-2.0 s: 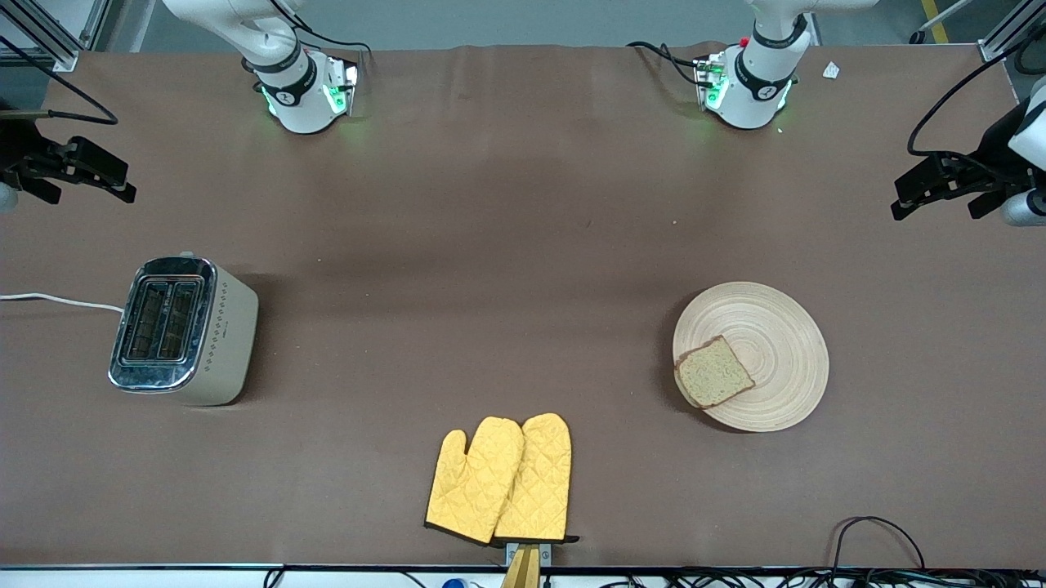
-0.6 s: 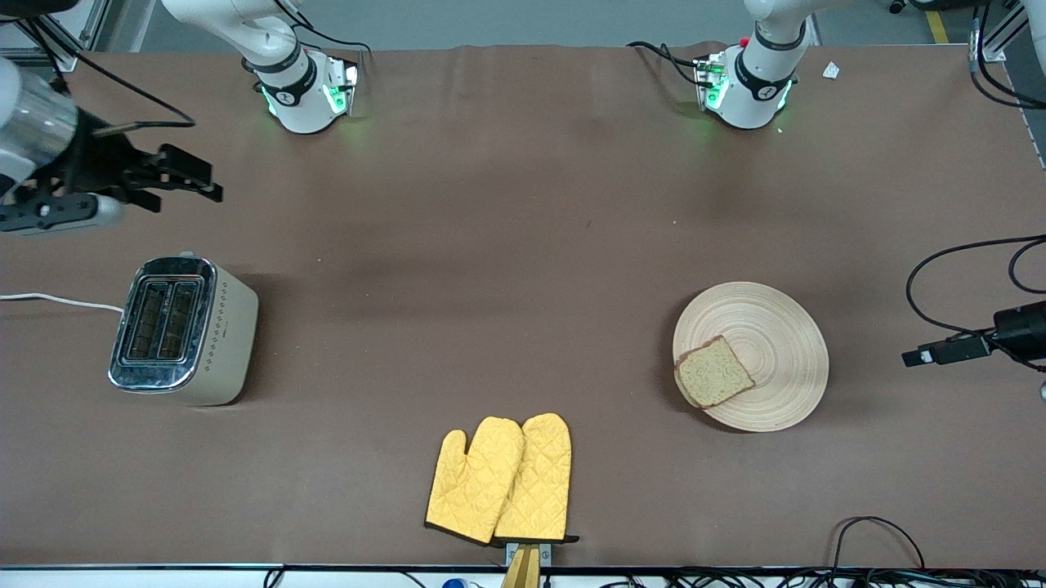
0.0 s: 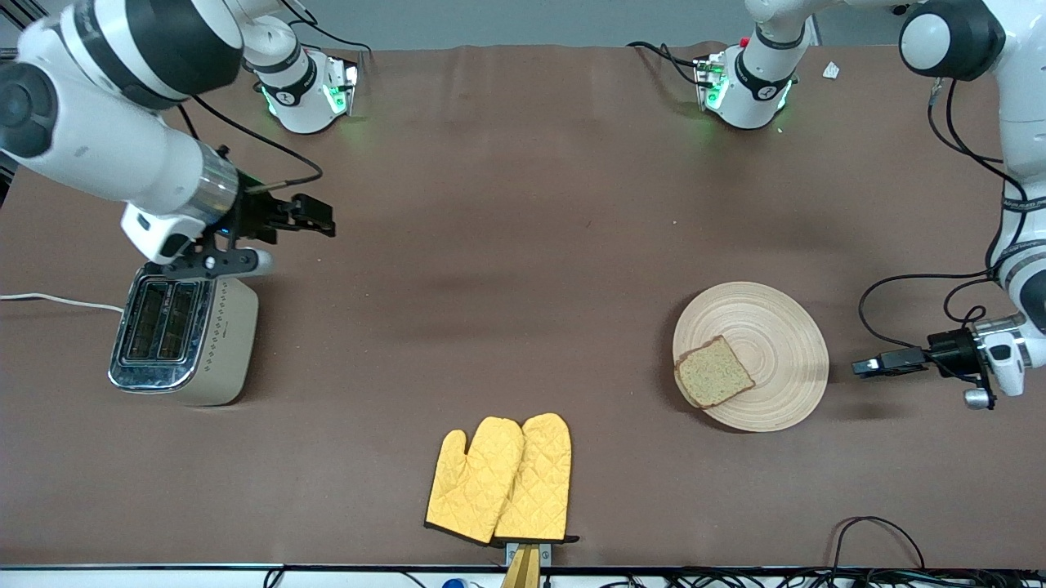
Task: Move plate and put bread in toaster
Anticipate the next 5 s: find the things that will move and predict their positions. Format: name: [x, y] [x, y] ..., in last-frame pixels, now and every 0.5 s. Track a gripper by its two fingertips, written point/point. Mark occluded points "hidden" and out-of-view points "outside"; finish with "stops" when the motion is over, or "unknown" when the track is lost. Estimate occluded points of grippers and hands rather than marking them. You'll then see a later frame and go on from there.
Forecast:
round wooden plate: [750, 356] [750, 356] [747, 354] [715, 343] [638, 326] [554, 316] [506, 319] [494, 322] stops
slice of bread: [714, 372] [714, 372] [711, 371] [676, 356] [595, 332] [510, 321] [466, 325] [454, 328] stops
robot's left gripper: [856, 370]/[862, 374] [828, 371]/[831, 376] [815, 366]/[816, 369] [795, 364]/[795, 365] [691, 348]/[692, 351] [611, 340]/[612, 343] [556, 339]/[557, 341] [565, 353]/[575, 361] [681, 405]/[703, 410] [781, 374]/[822, 375] [877, 287]/[944, 290]
robot's right gripper: [278, 237]/[332, 230] [333, 263]/[381, 258] [382, 276]/[429, 275] [428, 288]/[472, 287] [394, 310]/[438, 310] [354, 328]/[399, 326] [363, 325]/[406, 322] [377, 326]/[418, 322] [393, 338]/[426, 336] [408, 338]/[425, 337] [416, 336]/[424, 335]

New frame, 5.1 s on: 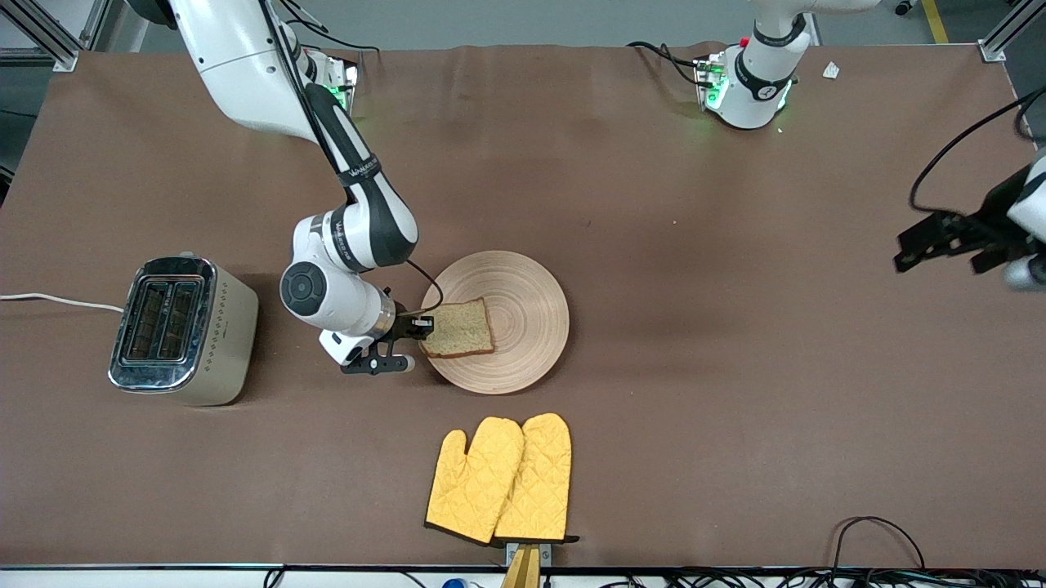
slice of bread: [456, 328] [461, 324] [424, 285] [326, 272] [246, 267] [214, 284] [197, 305] [182, 313] [167, 315] [166, 319] [167, 324]
robot's left gripper: [901, 265]/[971, 266] [943, 198]/[1017, 199] [903, 185]/[975, 186] [890, 175]/[963, 174] [896, 176]/[969, 175] [905, 188]/[981, 186] stops
robot's right gripper: [420, 335]/[422, 335] [428, 322]/[429, 322] [391, 284]/[392, 284] [289, 261]/[291, 261] [206, 248]/[207, 248] [124, 267]/[126, 267] [140, 290]/[142, 290] [128, 296]/[130, 296] [104, 300]/[106, 300] [99, 303]/[103, 303] [116, 320]/[121, 320]

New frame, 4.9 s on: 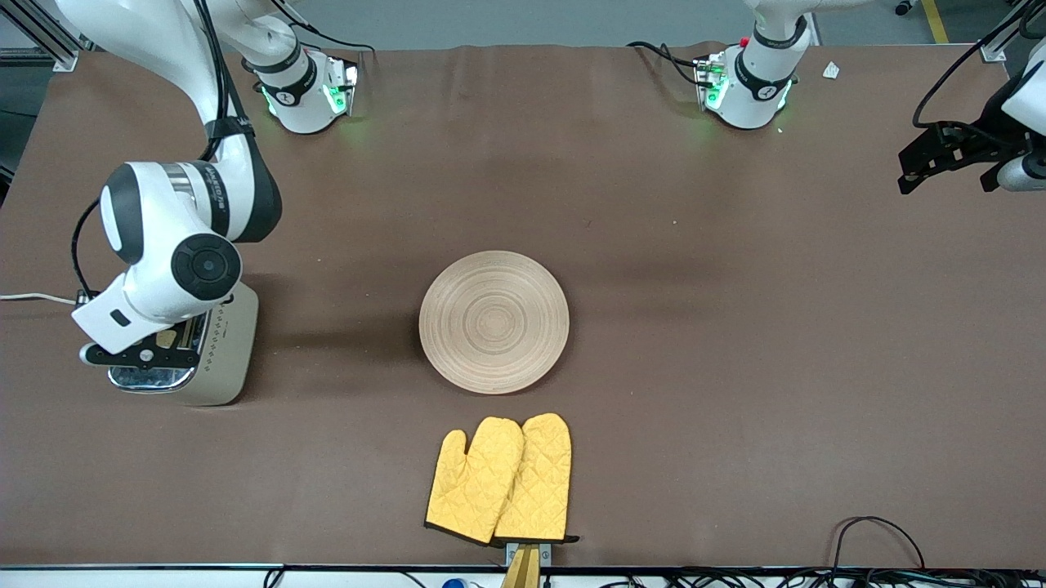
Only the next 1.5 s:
robot's right gripper: [114, 316]/[119, 317] [104, 325]/[142, 328] [166, 299]/[230, 309] [76, 196]/[141, 204]

